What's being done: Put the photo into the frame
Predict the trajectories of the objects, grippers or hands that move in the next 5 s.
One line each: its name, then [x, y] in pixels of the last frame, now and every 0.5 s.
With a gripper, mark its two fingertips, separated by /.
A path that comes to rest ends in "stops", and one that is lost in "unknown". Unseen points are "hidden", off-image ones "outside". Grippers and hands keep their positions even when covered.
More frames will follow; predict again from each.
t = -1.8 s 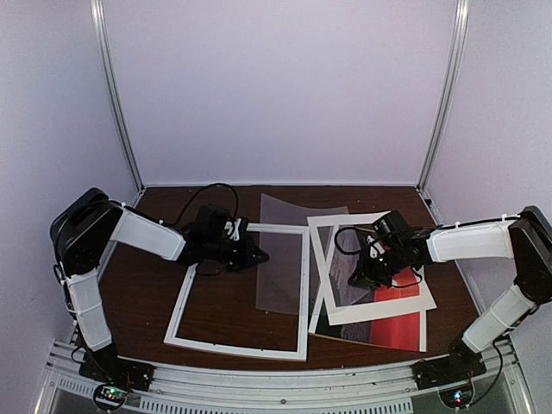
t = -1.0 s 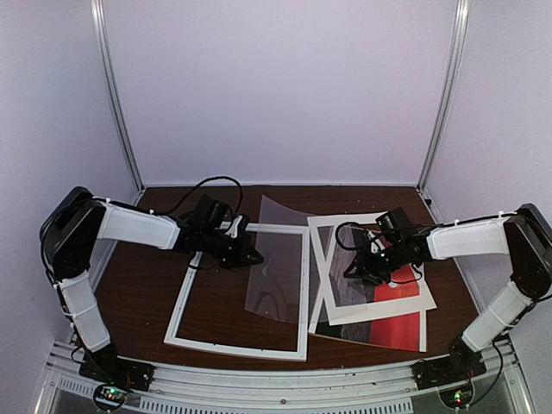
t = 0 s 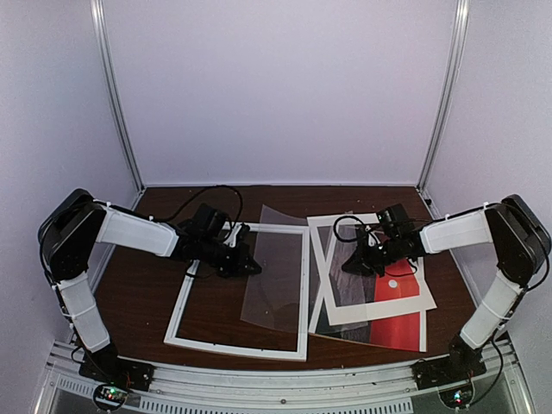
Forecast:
clear plastic sheet: [306, 271] [314, 262] [320, 253] [322, 250] [323, 244] [321, 238] [299, 233] [266, 244] [260, 287] stops
white picture frame: [247, 286] [247, 286] [247, 286] [247, 286] [249, 288] [261, 292] stops
white paper mat border: [367, 265] [367, 265] [367, 265] [367, 265] [369, 265] [381, 267] stops
red sunset photo: [369, 285] [369, 285] [369, 285] [369, 285] [371, 285] [380, 286] stops
robot's left gripper: [260, 271]/[260, 271] [248, 277]/[257, 274] [196, 252]/[213, 249] [178, 264]/[195, 261] [189, 272]/[205, 268] [204, 281]/[221, 277] [189, 265]/[208, 259] [156, 241]/[175, 234] [151, 242]/[174, 234] [163, 255]/[185, 248] [190, 268]/[207, 266]
robot's right gripper: [343, 268]/[344, 269] [344, 255]/[344, 255] [347, 233]/[347, 233] [347, 232]/[347, 232] [346, 222]/[346, 222] [343, 212]/[343, 212] [322, 204]/[322, 204] [278, 205]/[278, 205] [298, 283]/[298, 283] [298, 277]/[298, 277] [301, 280]/[301, 280]

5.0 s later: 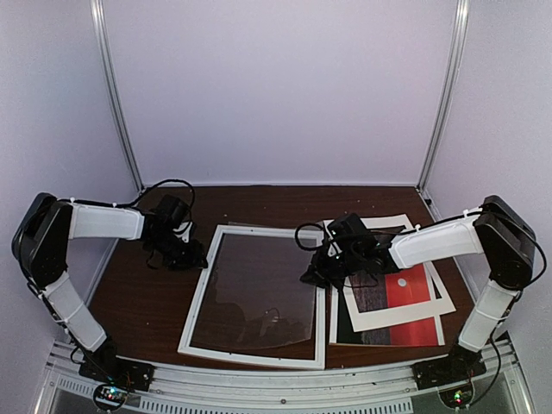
clear plastic sheet: [260, 286] [260, 286] [259, 284] [257, 281] [255, 282] [252, 278] [249, 267] [247, 252] [244, 276] [244, 296] [250, 290]
robot's left gripper: [191, 268]/[207, 266] [202, 267]/[211, 266] [205, 264]/[209, 264] [201, 264]/[205, 263] [193, 270]/[202, 268] [185, 260]/[204, 256] [165, 248]/[191, 241] [147, 241]/[172, 232] [141, 239]/[167, 230] [142, 238]/[167, 229] [147, 246]/[172, 237]
robot's right gripper: [301, 280]/[301, 280] [302, 279]/[302, 279] [301, 275]/[301, 275] [294, 267]/[294, 267] [293, 269]/[293, 269] [285, 262]/[285, 262] [278, 240]/[278, 240] [260, 220]/[260, 220] [252, 222]/[252, 222] [280, 289]/[280, 289] [285, 279]/[285, 279]

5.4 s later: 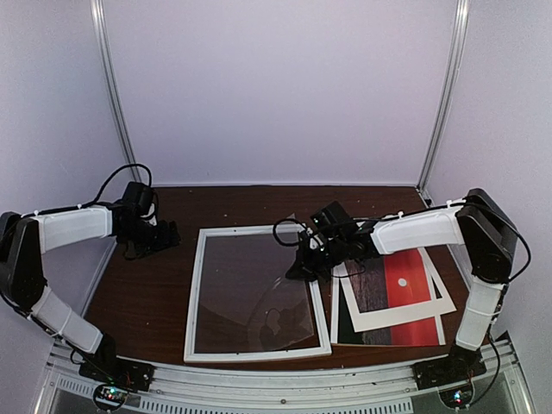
clear plastic sheet: [252, 288] [252, 287] [252, 287] [252, 284] [251, 282] [250, 282] [250, 281] [249, 280] [248, 278] [247, 275] [246, 271]
robot's left gripper: [156, 251]/[181, 242] [161, 254]/[187, 246] [162, 254]/[188, 246] [163, 255]/[189, 248] stops
robot's right gripper: [288, 276]/[288, 276] [287, 273]/[287, 273] [288, 273]/[288, 273] [288, 267]/[288, 267] [286, 264]/[286, 264] [285, 265]/[285, 265] [284, 264]/[284, 264] [282, 262]/[282, 262] [277, 259]/[277, 259] [274, 255]/[274, 255] [271, 250]/[271, 250]

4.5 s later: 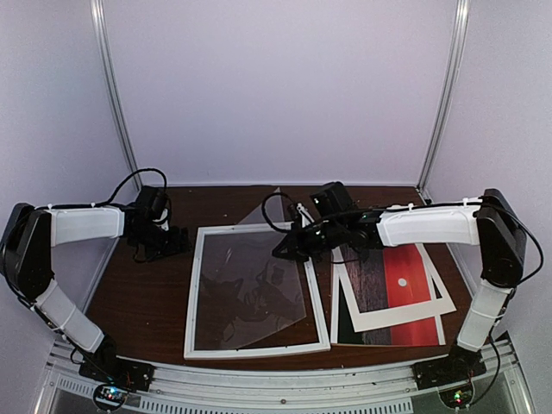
robot's right gripper: [274, 254]/[274, 254] [271, 250]/[271, 250] [270, 249]/[270, 249] [270, 252]/[270, 252] [268, 254]/[271, 255] [267, 258]/[273, 261] [269, 259]/[279, 262] [273, 265]/[285, 267] [279, 271]/[293, 273] [286, 275]/[301, 276] [297, 278]/[313, 277]

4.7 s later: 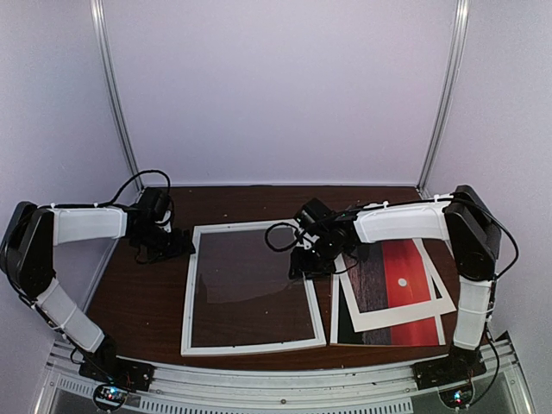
robot's left gripper: [169, 258]/[195, 251] [173, 259]/[200, 254] [180, 264]/[203, 260] [186, 266]/[202, 264] [186, 266]/[199, 264] [186, 261]/[198, 260] [185, 254]/[195, 254] [186, 242]/[199, 243] [176, 255]/[195, 256] [192, 244]/[214, 245] [197, 242]/[220, 243]
robot's right gripper: [290, 277]/[306, 277] [301, 279]/[316, 277] [301, 278]/[314, 276] [304, 283]/[312, 282] [303, 288]/[309, 288] [297, 295]/[309, 294] [311, 270]/[325, 269] [361, 244]/[379, 244] [400, 246]/[424, 248] [426, 259]/[447, 263] [419, 254]/[437, 259]

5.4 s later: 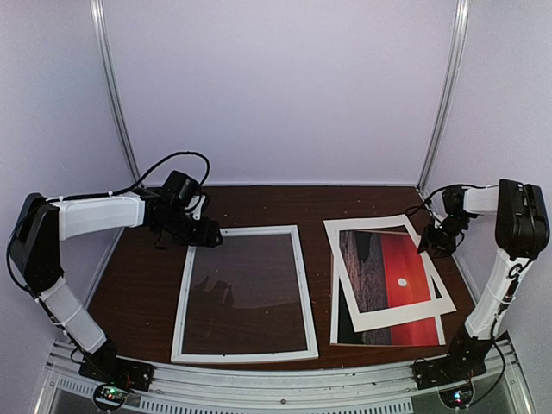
white paper mat border: [385, 268] [380, 269] [377, 270] [377, 270] [377, 270] [376, 270] [375, 271] stops
robot's left gripper: [200, 241]/[222, 242] [201, 242]/[223, 242] [206, 242]/[228, 243] [247, 245]/[269, 248] [313, 259]/[335, 267] [321, 273]/[344, 279] [322, 271]/[345, 275] [324, 268]/[339, 269] [325, 267]/[338, 267] [324, 266]/[336, 267] [323, 265]/[331, 267]
robot's right gripper: [419, 251]/[433, 256] [420, 255]/[426, 257] [425, 252]/[425, 252] [416, 250]/[427, 254] [417, 258]/[429, 262] [417, 261]/[428, 265] [417, 264]/[424, 267] [418, 268]/[423, 270] [415, 268]/[419, 270] [411, 267]/[416, 269] [409, 264]/[413, 266]

